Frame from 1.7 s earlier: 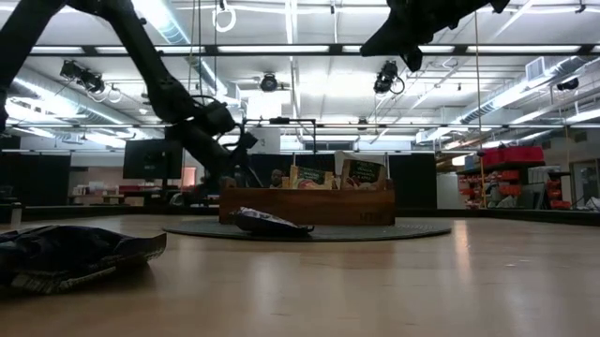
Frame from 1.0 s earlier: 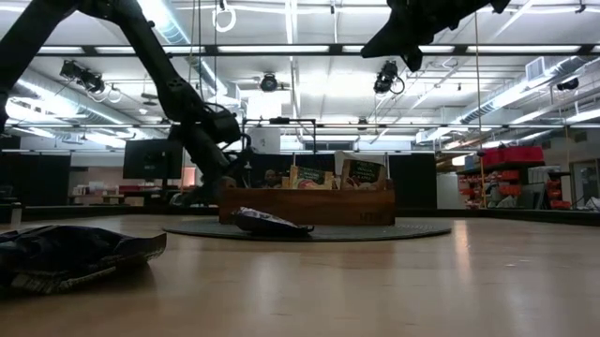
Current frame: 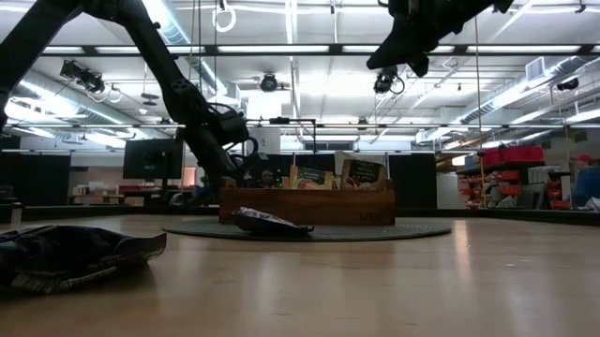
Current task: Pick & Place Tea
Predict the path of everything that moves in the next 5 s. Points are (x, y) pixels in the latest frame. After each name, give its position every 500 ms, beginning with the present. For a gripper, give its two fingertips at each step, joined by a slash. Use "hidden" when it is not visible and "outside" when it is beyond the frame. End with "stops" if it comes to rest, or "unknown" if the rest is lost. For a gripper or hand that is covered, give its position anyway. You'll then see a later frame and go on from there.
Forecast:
orange tea packet: hidden hidden hidden (298, 78) (310, 59) (315, 50) (320, 50) (332, 50) (330, 73) (318, 110) (309, 147)
robot's left gripper: (250, 216)/(253, 214) (255, 201)/(255, 201) (265, 133)/(265, 133) (285, 79)/(285, 79) (298, 58)/(298, 58) (299, 56)/(299, 56) (299, 57)/(300, 54) (272, 44)/(276, 35) (247, 1)/outside outside (228, 3)/outside
robot's right gripper: (367, 65)/(367, 65) (368, 67)/(368, 67) (355, 46)/(355, 48) (341, 27)/(346, 43) (323, 25)/(330, 47) (322, 34)/(323, 41) (327, 35)/(327, 35) (349, 38)/(349, 38) (334, 36)/(334, 36) (322, 91)/(322, 91) (314, 131)/(314, 131)

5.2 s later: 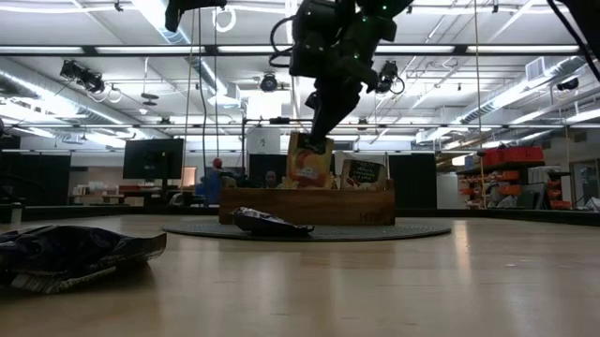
orange tea packet: (309, 162) (311, 175) (312, 183) stops
robot's left gripper: (228, 3)/outside (228, 3)/outside (228, 3)/outside (226, 10)/(227, 5) (226, 10)/(227, 4) (235, 15)/(235, 9) (234, 22)/(234, 15) (227, 24)/(227, 16) (216, 32)/(215, 25) (216, 58)/(216, 55) (193, 100)/(193, 100)
robot's right gripper: (314, 143)/(314, 143) (314, 165)/(314, 165) (311, 164)/(310, 165) (315, 140)/(313, 145) (281, 77)/(280, 77) (268, 10)/(268, 10) outside (385, 20)/(385, 20) (410, 12)/(410, 12) (437, 14)/(437, 14) (454, 47)/(454, 47)

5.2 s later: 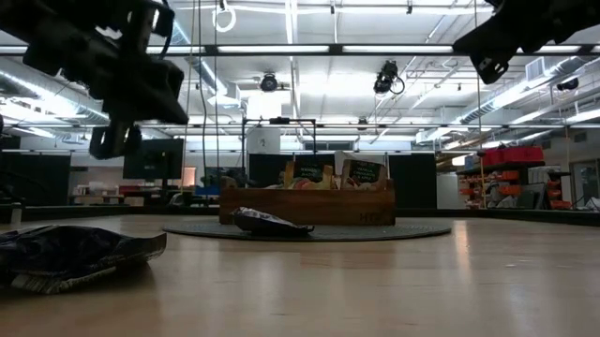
dark purple tea packet: (271, 223) (271, 223) (271, 223) (271, 223) (274, 224) (286, 211) (330, 133) (374, 54) (394, 28) (408, 14) (408, 14)
robot's left gripper: (186, 123)/(186, 122) (181, 179)/(205, 147) (195, 218)/(229, 174) (228, 230)/(265, 183) (230, 230)/(258, 197) (247, 213)/(247, 212) (302, 133)/(302, 133) (346, 60)/(346, 60) (370, 30)/(370, 30) (378, 20)/(378, 20) (379, 22)/(379, 22)
robot's right gripper: (455, 48)/(455, 48) (458, 56)/(458, 56) (458, 56)/(458, 56) (457, 56)/(457, 56) (458, 55)/(458, 55) (458, 55)/(458, 55) (448, 23)/(447, 26) (435, 9)/(434, 16) (431, 1)/(427, 31) outside/(416, 25) (418, 8)/(417, 14)

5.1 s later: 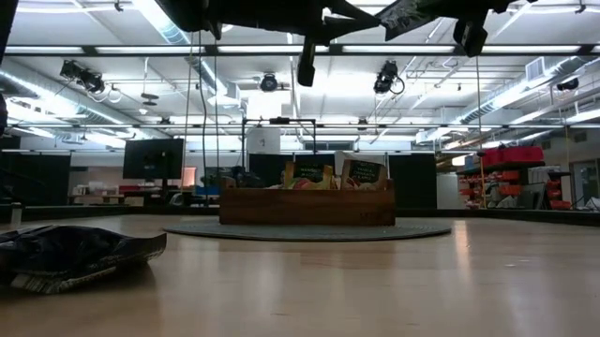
dark purple tea packet: (408, 14) (402, 6) (390, 9) (345, 22) (290, 40) (262, 76) (273, 132) (267, 147) (262, 162) (264, 175) (265, 179)
robot's left gripper: (379, 22)/(379, 22) (372, 12)/(374, 2) (313, 17)/(316, 10) outside outside outside outside outside stops
robot's right gripper: (418, 9)/(418, 11) (419, 5)/(418, 5) (414, 0)/(414, 0) (358, 10)/(358, 10) (302, 32)/(302, 32) (274, 66)/(274, 66) (280, 122)/(280, 122) (275, 143)/(275, 143) (268, 155)/(268, 155) (271, 166)/(271, 166) (268, 168)/(267, 169)

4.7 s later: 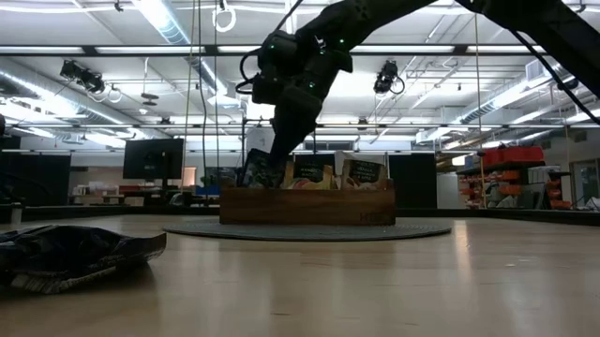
robot's left gripper: outside outside outside outside outside outside (209, 35)/(208, 25) (163, 98)/(153, 78) (161, 194)/(132, 162) (145, 235)/(105, 215) (149, 258)/(107, 247)
robot's right gripper: (270, 165)/(270, 165) (267, 169)/(267, 170) (266, 123)/(268, 128) (249, 53)/(249, 54) (301, 26)/(301, 26) (361, 32)/(361, 32) (396, 37)/(396, 37) (410, 44)/(410, 44) (413, 48)/(413, 48) (418, 52)/(418, 52) (420, 55)/(420, 55)

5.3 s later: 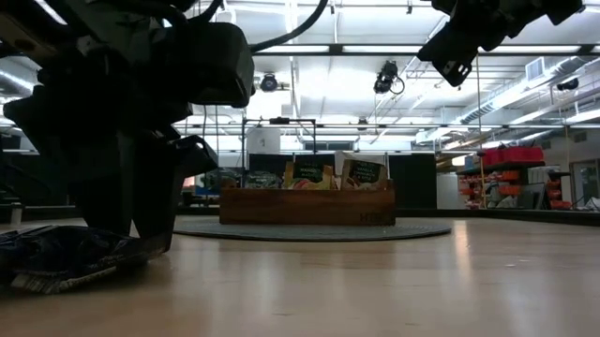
dark purple tea packet: (73, 257) (36, 243) (81, 251) (178, 182) (275, 113) (318, 83) (315, 85) (313, 86) (315, 85) (332, 44) hidden
robot's left gripper: (140, 262)/(92, 255) (81, 277)/(77, 277) (156, 230)/(156, 230) (232, 157)/(232, 156) (295, 91)/(295, 91) (316, 64)/(316, 64) (312, 68)/(312, 67) (313, 67)/(313, 67) (317, 65)/(317, 65) (325, 6)/outside outside
robot's right gripper: (420, 56)/(420, 56) (420, 61)/(420, 61) (419, 58)/(418, 59) (416, 54)/(416, 56) (410, 56)/(410, 61) (382, 44)/(380, 77) (327, 47)/(329, 81) (321, 66)/(324, 93) (323, 83)/(323, 88) (339, 56)/(339, 56) outside

